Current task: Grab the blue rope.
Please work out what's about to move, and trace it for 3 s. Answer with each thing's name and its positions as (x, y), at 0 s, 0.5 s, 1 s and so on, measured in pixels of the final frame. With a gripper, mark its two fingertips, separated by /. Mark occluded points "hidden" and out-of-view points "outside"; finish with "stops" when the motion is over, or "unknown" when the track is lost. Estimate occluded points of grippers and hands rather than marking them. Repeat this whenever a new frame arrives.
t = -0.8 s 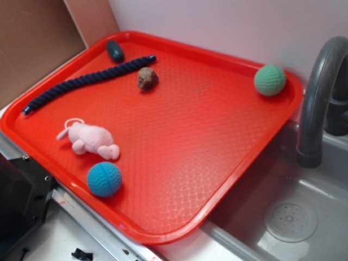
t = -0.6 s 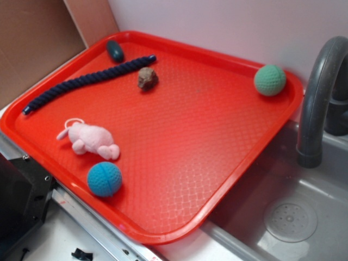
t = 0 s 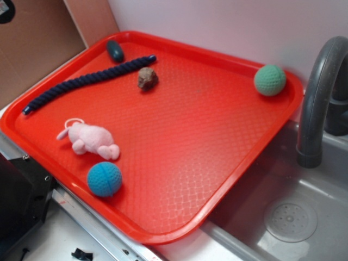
dark blue rope: (88, 79) (88, 79) (88, 79) (88, 79) (88, 79) (86, 82) (83, 87)
robot's right gripper: outside/(11, 9) (41, 9)/(49, 22) (77, 34)/(83, 48) (95, 63)/(99, 79) (103, 75)/(107, 91) (107, 77)/(109, 88) (101, 78)/(104, 85)

